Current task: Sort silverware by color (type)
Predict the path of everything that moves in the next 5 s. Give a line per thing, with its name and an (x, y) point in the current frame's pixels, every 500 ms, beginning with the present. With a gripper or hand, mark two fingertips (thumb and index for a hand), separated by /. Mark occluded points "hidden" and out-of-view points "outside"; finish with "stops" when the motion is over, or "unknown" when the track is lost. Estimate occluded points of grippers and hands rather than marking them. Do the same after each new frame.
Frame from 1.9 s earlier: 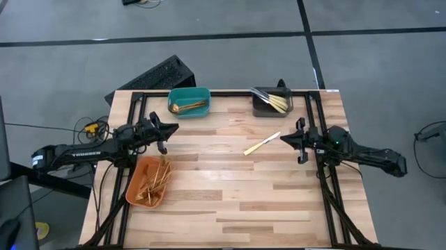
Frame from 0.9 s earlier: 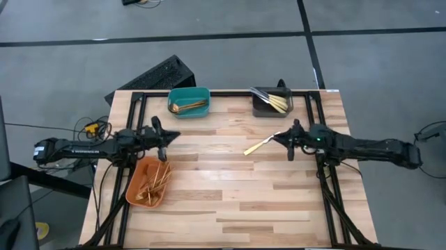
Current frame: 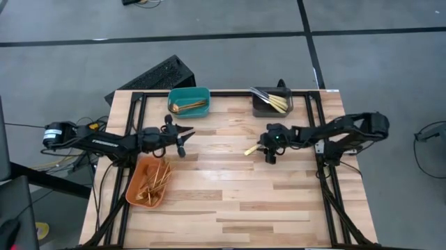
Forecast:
knife with pale yellow handle: (262, 144) (261, 137) (259, 116) (261, 99) (267, 101) stops
robot's left gripper: (194, 128)/(196, 132) (193, 124)/(194, 128) (192, 123)/(194, 127) (191, 122)/(193, 125) (193, 127)/(195, 130) (184, 125)/(186, 128) (180, 132)/(181, 136) (171, 130)/(172, 134) (171, 131)/(172, 135) (173, 134)/(173, 138) (173, 135)/(174, 138)
robot's right gripper: (256, 150)/(257, 144) (256, 144)/(256, 143) (255, 119)/(255, 117) (257, 98)/(258, 96) (262, 97)/(264, 94) (262, 104)/(263, 101) (275, 127)/(275, 127) (290, 134)/(290, 134) (286, 140)/(286, 139) (283, 143)/(283, 142) (281, 153)/(281, 152)

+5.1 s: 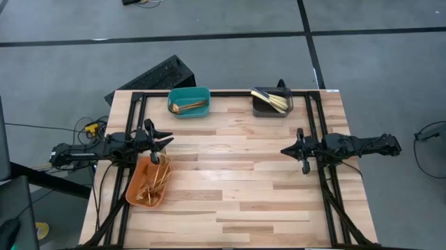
human hand: outside outside outside outside outside outside (0, 242)/(7, 235) (0, 239)/(8, 232) (0, 234)/(10, 228) (0, 230)/(13, 224) (0, 230)/(13, 224)

